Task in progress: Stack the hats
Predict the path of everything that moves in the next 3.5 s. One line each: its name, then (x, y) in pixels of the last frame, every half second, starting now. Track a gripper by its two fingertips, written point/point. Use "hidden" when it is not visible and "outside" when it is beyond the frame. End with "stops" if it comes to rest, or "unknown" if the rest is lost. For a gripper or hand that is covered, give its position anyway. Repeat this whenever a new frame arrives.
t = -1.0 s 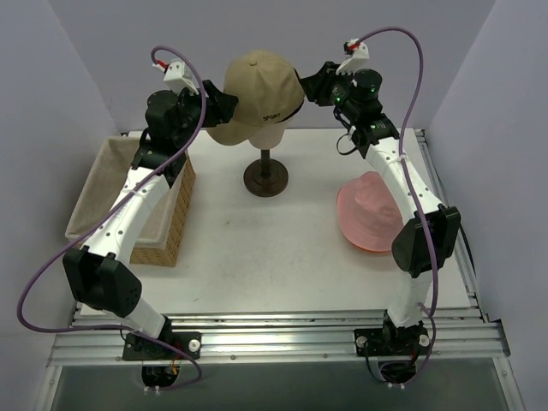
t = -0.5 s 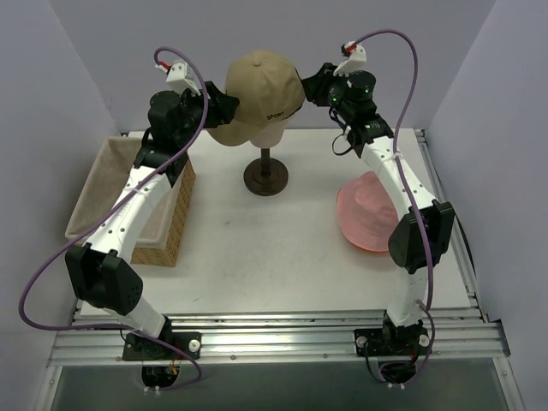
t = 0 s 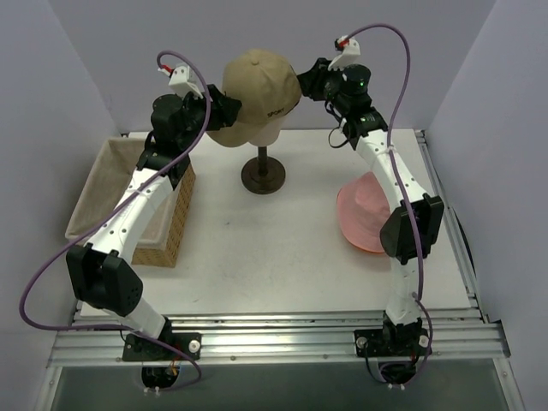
robot's left gripper: (222, 103)/(240, 102) (217, 108)/(235, 106) (204, 131)/(222, 130) (214, 154)/(233, 154) (216, 162)/(240, 163) (240, 183)/(265, 193) (241, 200)/(266, 215) (239, 201)/(264, 217)
robot's right gripper: (296, 78)/(305, 78) (295, 78)/(306, 76) (292, 78)/(309, 75) (294, 73)/(313, 72) (310, 70)/(332, 72) (319, 131)/(354, 130) (336, 191)/(369, 187) (334, 204)/(366, 199)

